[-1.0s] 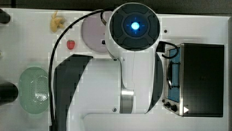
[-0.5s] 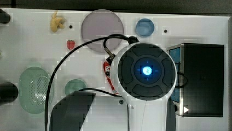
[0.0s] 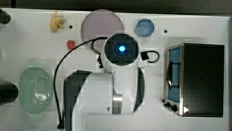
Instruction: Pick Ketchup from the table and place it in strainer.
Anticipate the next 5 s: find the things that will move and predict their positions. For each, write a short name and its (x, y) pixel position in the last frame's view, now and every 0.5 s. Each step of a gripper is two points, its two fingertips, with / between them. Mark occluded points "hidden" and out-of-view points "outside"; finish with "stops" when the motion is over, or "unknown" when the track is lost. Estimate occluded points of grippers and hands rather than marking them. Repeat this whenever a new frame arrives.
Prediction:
red ketchup bottle: hidden hidden (112, 76) (112, 76) (111, 73) (101, 68) (89, 63) (50, 78) (39, 86) (39, 89) hidden
gripper: (125, 76)/(107, 64) (122, 74)/(105, 72) (122, 71)/(105, 73) (119, 76)/(105, 78) (118, 77)/(108, 78) (118, 70)/(107, 71) (99, 66)/(85, 66) (55, 82)/(41, 82) (34, 93)/(20, 92) (44, 94)/(26, 91) (60, 89)/(43, 83)

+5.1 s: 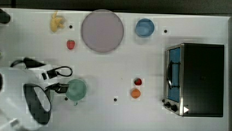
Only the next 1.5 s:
gripper: (64, 86)/(46, 78) (103, 75)/(83, 55) (154, 83)/(142, 58) (144, 88)/(131, 65)

